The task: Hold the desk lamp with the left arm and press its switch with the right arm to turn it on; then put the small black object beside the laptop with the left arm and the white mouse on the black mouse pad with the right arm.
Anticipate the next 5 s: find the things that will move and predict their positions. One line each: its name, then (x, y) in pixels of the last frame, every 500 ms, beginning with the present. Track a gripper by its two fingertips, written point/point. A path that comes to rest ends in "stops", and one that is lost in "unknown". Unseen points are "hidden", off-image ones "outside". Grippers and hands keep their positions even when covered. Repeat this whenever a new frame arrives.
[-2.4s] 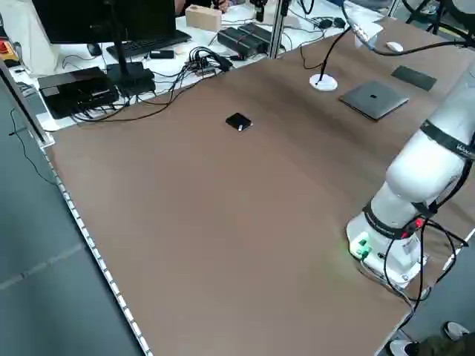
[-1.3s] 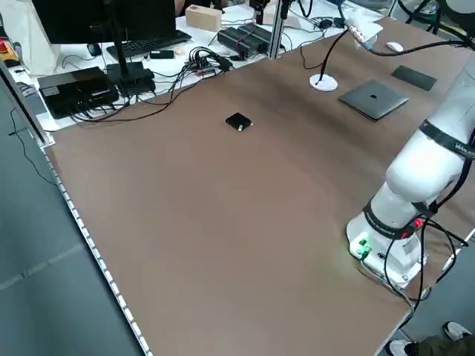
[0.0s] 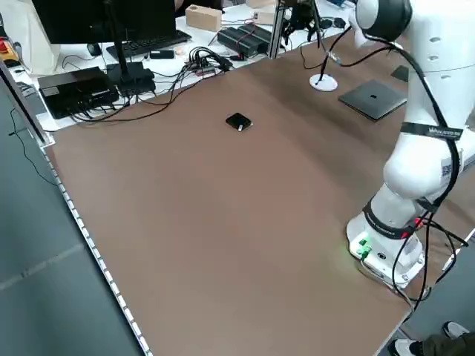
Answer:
left gripper: (286, 42)/(310, 41) (294, 54)/(315, 54) (302, 66)/(321, 66) (309, 74)/(328, 74) (313, 75)/(329, 76) (316, 77)/(330, 78) (318, 77)/(328, 79) stops
right gripper: outside outside outside outside outside outside outside outside (341, 65)/(344, 66) (337, 69)/(341, 71) (333, 74)/(337, 76)

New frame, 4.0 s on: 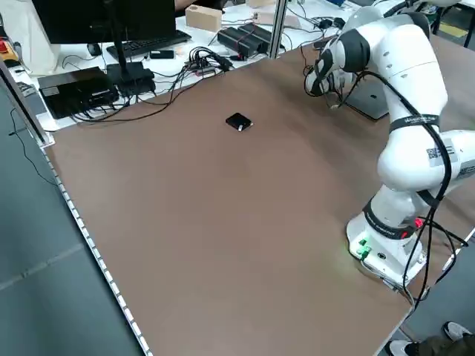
right gripper: (341, 65)/(344, 66) (337, 69)/(341, 71) (333, 74)/(337, 76) (331, 78)/(334, 80) (330, 80)/(334, 82) (330, 81)/(334, 82) (330, 80)/(334, 82) (332, 73)/(336, 75) (334, 67)/(338, 69) (333, 71)/(337, 73) (332, 75)/(336, 76)

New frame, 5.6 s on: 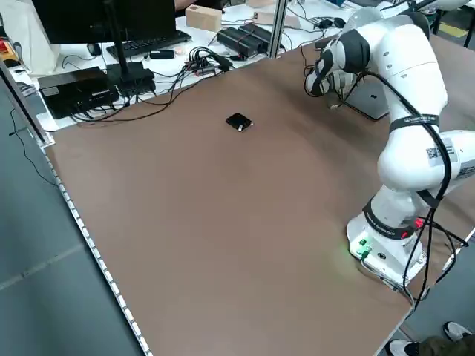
left gripper: (320, 78)/(326, 79) (320, 78)/(326, 79) (320, 78)/(326, 79) (320, 78)/(326, 79) (320, 78)/(326, 79) (319, 78)/(325, 79) (318, 79)/(326, 79) (316, 81)/(330, 77) (309, 81)/(326, 75) (297, 82)/(314, 75) (273, 89)/(290, 80)
right gripper: (330, 79)/(334, 81) (330, 80)/(334, 81) (330, 80)/(333, 82) (330, 81)/(333, 82) (329, 82)/(333, 83) (329, 83)/(333, 84) (333, 77)/(336, 78) (342, 61)/(346, 62) outside outside outside

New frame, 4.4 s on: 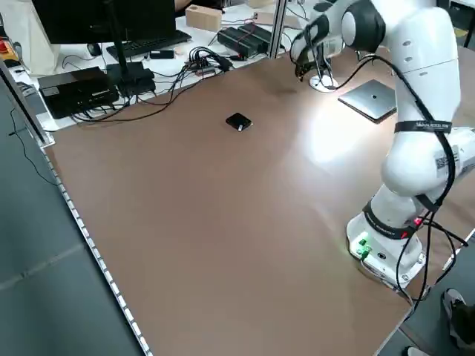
small black box: (239, 122) (239, 122) (239, 122) (239, 122) (239, 122) (239, 122) (239, 122) (253, 116) (277, 107) (300, 101) (323, 106)
left gripper: (301, 81)/(319, 73) (278, 88)/(295, 79) (254, 94)/(271, 85) (240, 104)/(257, 95) (232, 116)/(249, 107) (230, 122)/(247, 114) (231, 126)/(246, 119) (246, 121)/(261, 116) (271, 111)/(284, 107) (295, 104)/(307, 100) (317, 108)/(330, 105)
right gripper: outside outside outside outside (387, 36)/(402, 41) (387, 43)/(402, 47) (389, 46)/(401, 49) (394, 49)/(404, 52) (401, 53)/(411, 56) (407, 58)/(417, 61) (408, 66)/(419, 68)

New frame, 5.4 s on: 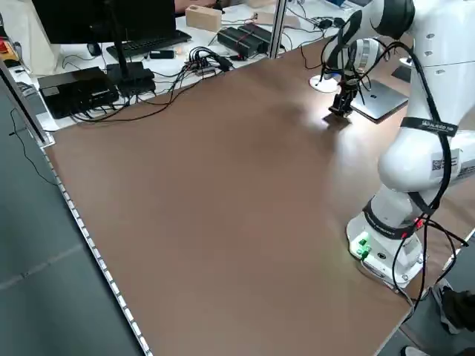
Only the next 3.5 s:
left gripper: (335, 112)/(348, 109) (333, 115)/(347, 112) (326, 112)/(341, 108) (310, 100)/(326, 94) (295, 72)/(312, 66) (288, 53)/(306, 47) (282, 37)/(303, 31) (277, 20)/(300, 15)

